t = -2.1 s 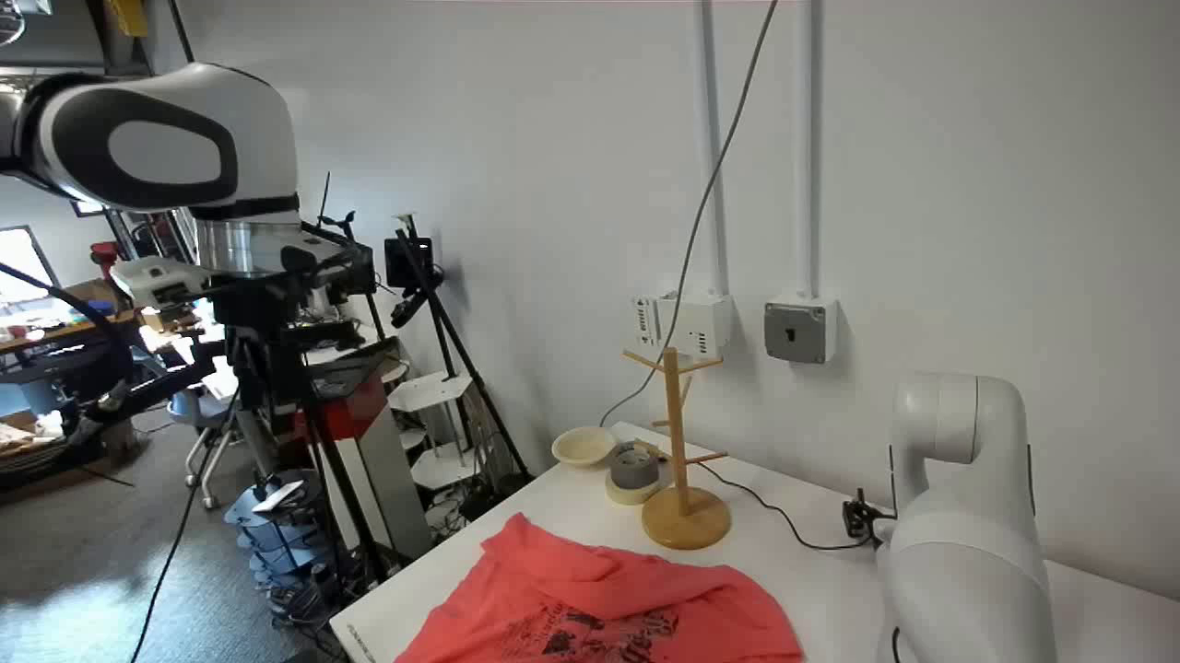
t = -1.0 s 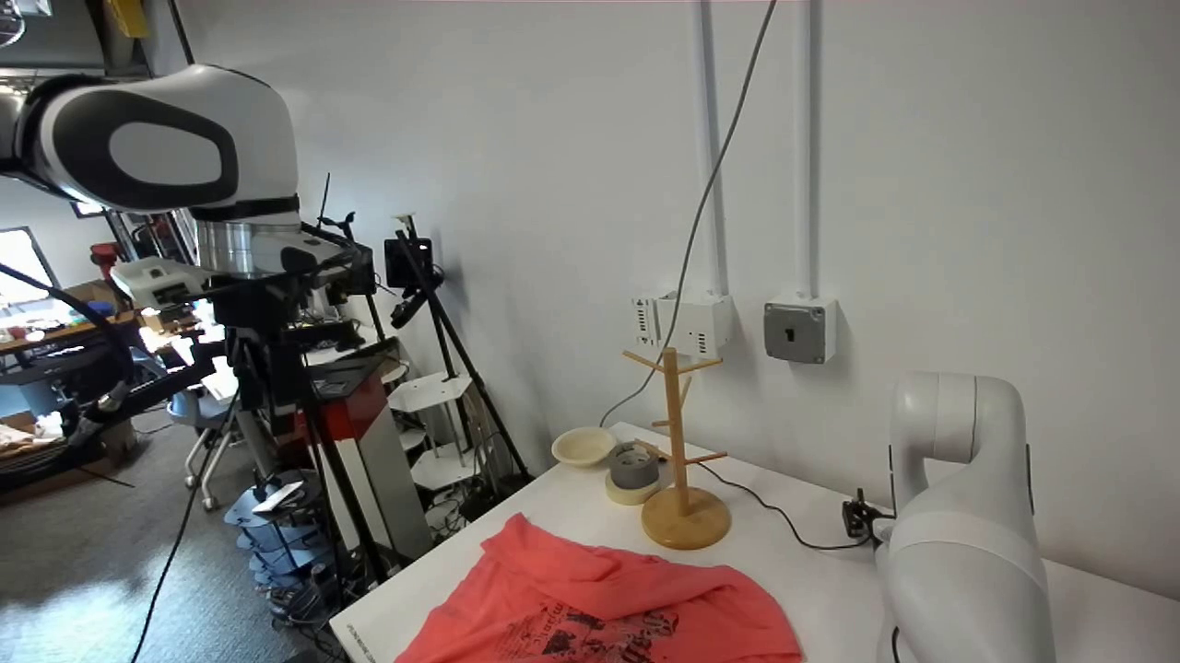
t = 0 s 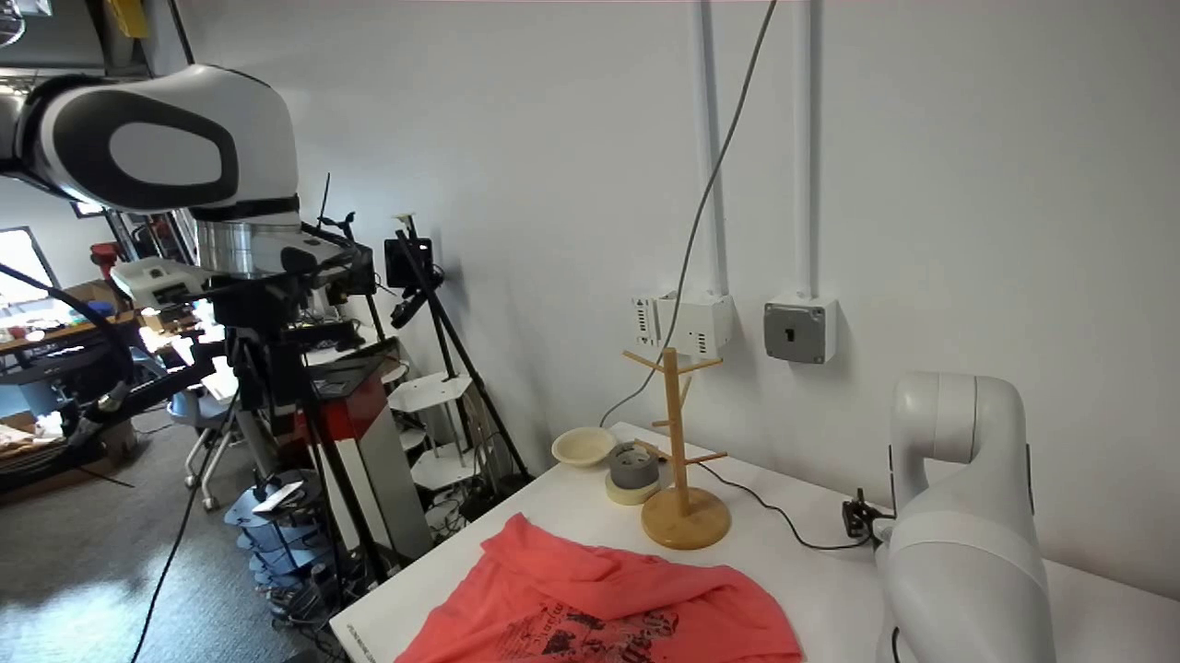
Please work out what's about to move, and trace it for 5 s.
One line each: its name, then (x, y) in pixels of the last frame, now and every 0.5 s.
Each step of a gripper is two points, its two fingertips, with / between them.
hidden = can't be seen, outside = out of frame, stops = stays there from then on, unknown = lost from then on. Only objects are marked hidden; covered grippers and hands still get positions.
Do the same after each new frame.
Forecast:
gripper: (286, 431)/(258, 407) (301, 452)/(276, 427) (385, 515)/(365, 493) (435, 537)/(420, 512) (438, 537)/(422, 511) (508, 525)/(483, 500) (536, 523)/(508, 498) (532, 521)/(503, 496) (510, 493)/(482, 470) stops

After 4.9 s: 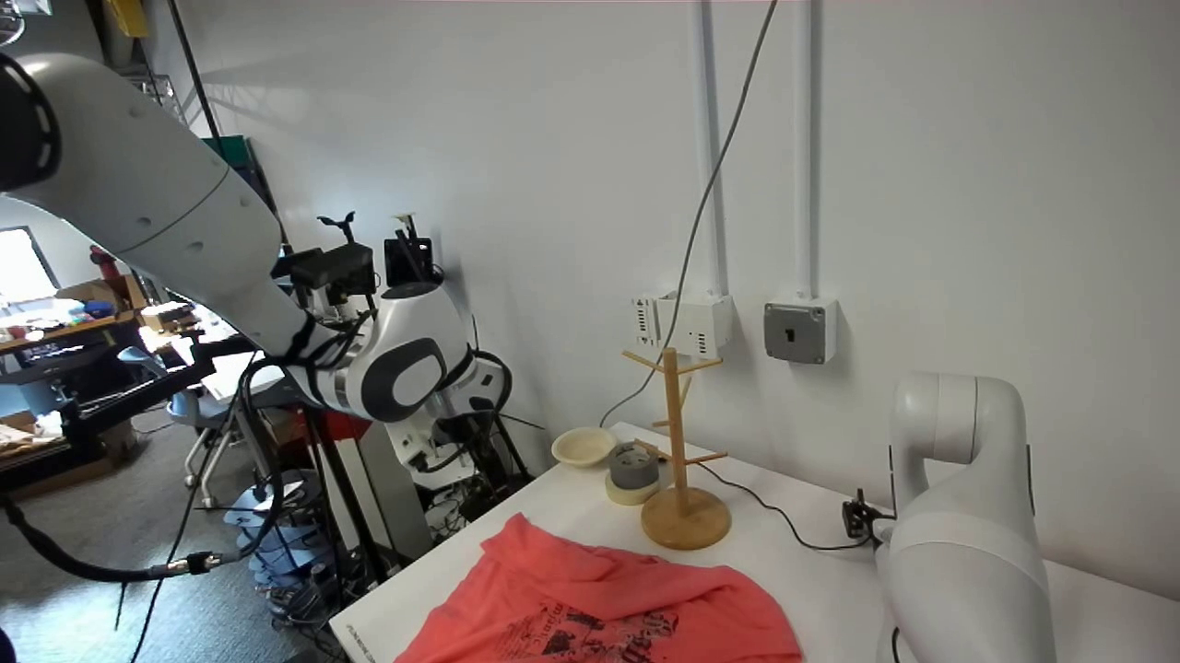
gripper: (504, 494)/(483, 464) (505, 496)/(486, 466) (507, 517)/(498, 482) (505, 521)/(503, 486) (505, 535)/(507, 500) (506, 540)/(508, 506) (513, 547)/(516, 513) (516, 543)/(520, 510) (516, 551)/(520, 524) (521, 541)/(523, 529) (520, 535)/(521, 530)

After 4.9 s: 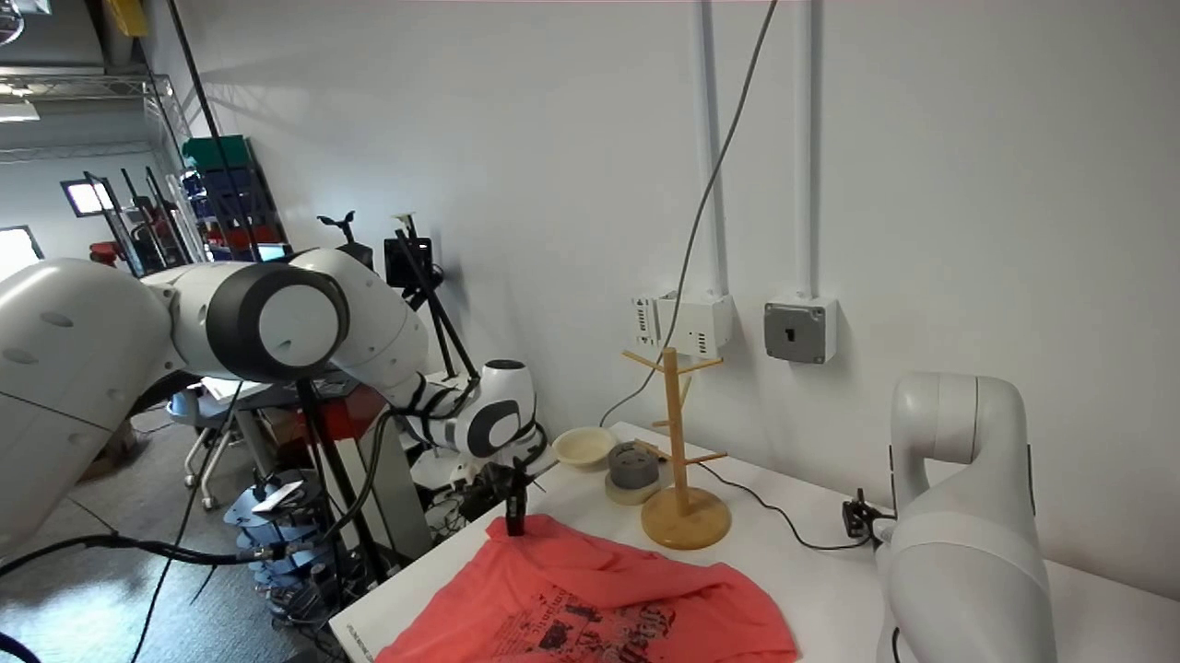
red printed shirt: (590, 610) (587, 606) (603, 610) (626, 615) (643, 616) (651, 621) stops
gripper: (521, 536)/(521, 531) (518, 523)/(518, 517) (563, 534)/(562, 529) (626, 548)/(624, 543) (662, 554)/(661, 549) (691, 582)/(691, 576) (694, 591)/(699, 571) (647, 571)/(656, 539) (582, 575)/(594, 540) (531, 596)/(550, 557) (507, 605)/(527, 566)

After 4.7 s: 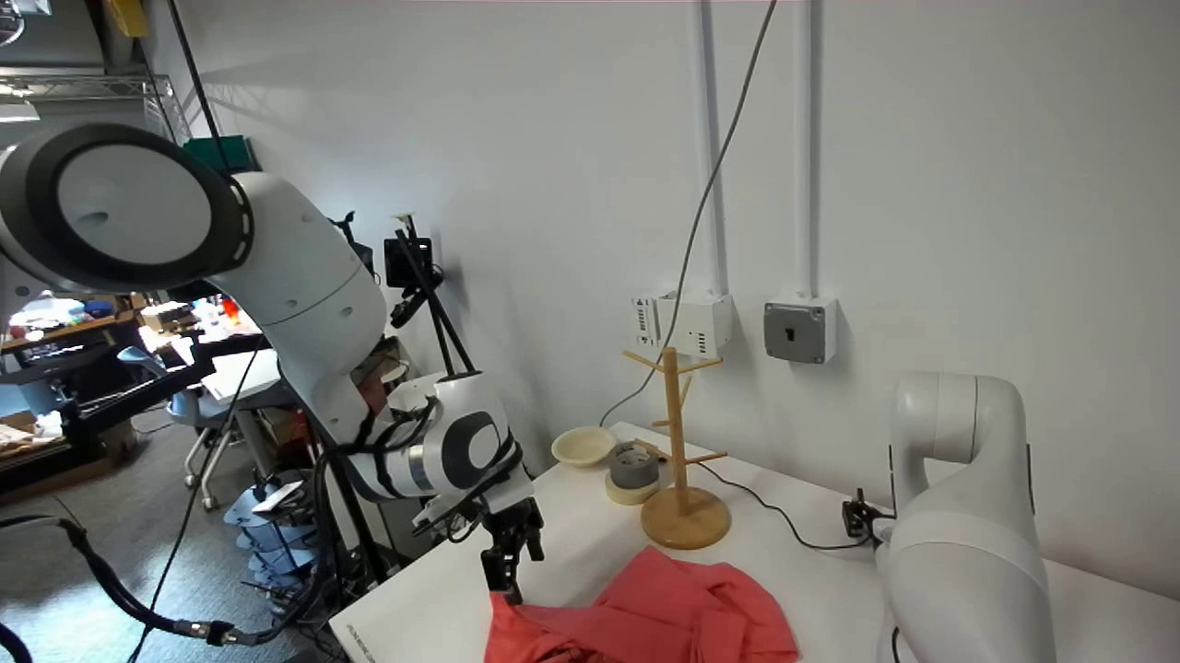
gripper: (518, 599)/(538, 559) (503, 608)/(524, 567) (491, 615)/(513, 575) (499, 609)/(510, 589) (510, 602)/(511, 600) (491, 629)/(491, 628) (537, 655)/(537, 654) outside outside outside/(588, 661) (595, 618)/(607, 580)

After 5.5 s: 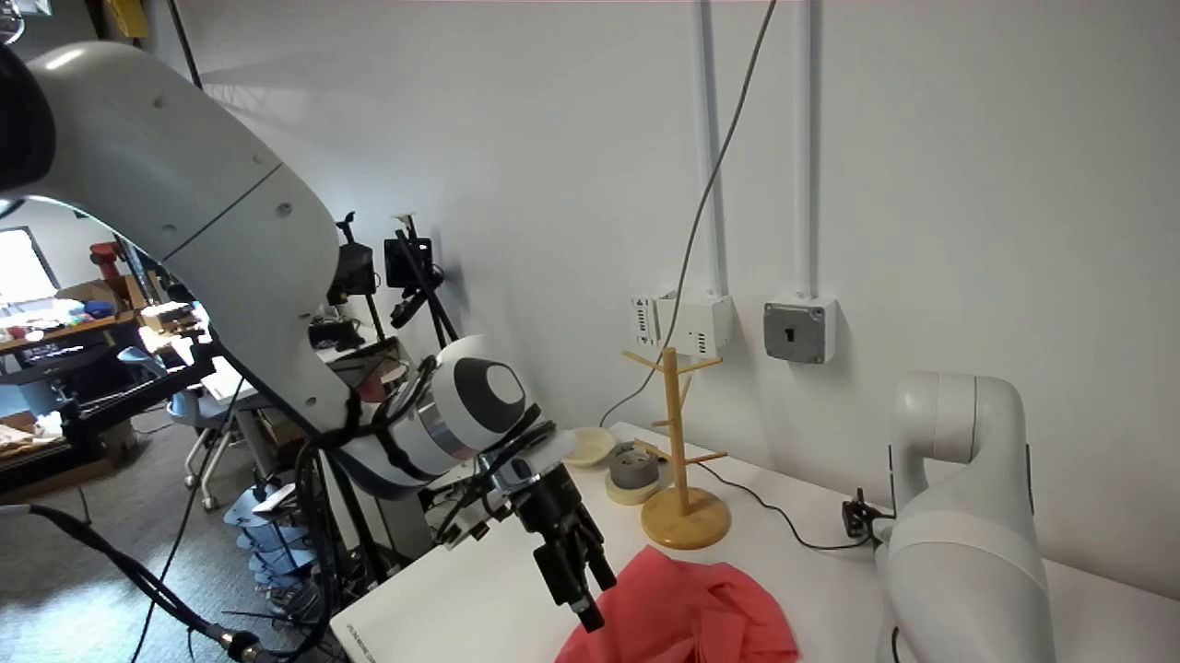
red printed shirt: (682, 622) (682, 622) (682, 622) (682, 622) (682, 622) (682, 622) (682, 622) (682, 622) (683, 622) (697, 622) (723, 621)
gripper: (598, 623)/(610, 586) (653, 621)/(648, 583) (687, 628)/(672, 590) (694, 609)/(663, 577) (706, 634)/(661, 603) (702, 629)/(668, 607) (718, 631)/(670, 605) (718, 637)/(688, 622) (710, 632)/(706, 630) (753, 595)/(749, 595) (779, 565)/(769, 565)

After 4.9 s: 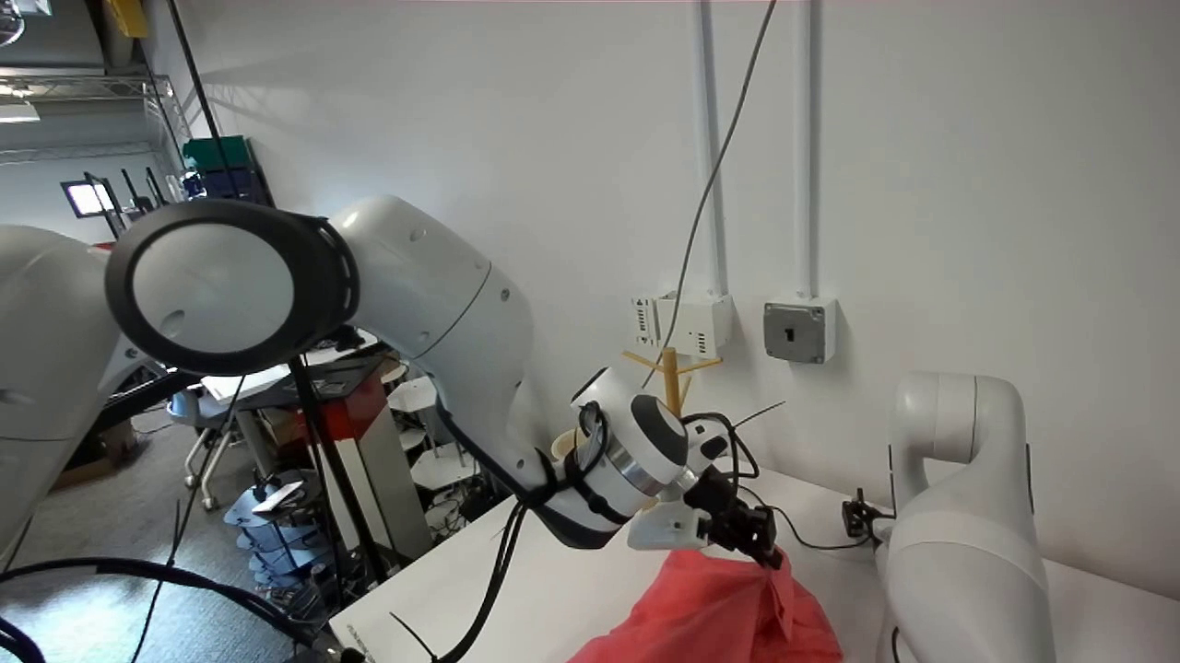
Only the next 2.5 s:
gripper: (777, 564)/(770, 564) (800, 572)/(763, 573) (755, 575)/(705, 569) (668, 582)/(622, 563) (606, 577)/(562, 549) (577, 567)/(533, 539)

